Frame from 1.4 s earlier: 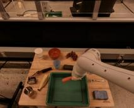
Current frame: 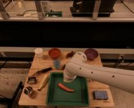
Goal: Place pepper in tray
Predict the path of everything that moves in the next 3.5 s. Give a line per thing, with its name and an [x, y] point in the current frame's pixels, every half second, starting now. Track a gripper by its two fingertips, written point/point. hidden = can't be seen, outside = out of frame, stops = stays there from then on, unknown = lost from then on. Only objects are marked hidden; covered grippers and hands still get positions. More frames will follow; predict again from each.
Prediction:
red chili pepper: [66, 88] [64, 92] stops
robot's right gripper: [65, 79]/[64, 78] [66, 81]/[66, 79] [64, 81]/[64, 80] [66, 81]/[66, 80] [66, 81]/[66, 80] [67, 81]/[67, 80] [68, 81]/[68, 80] [69, 81]/[69, 80]

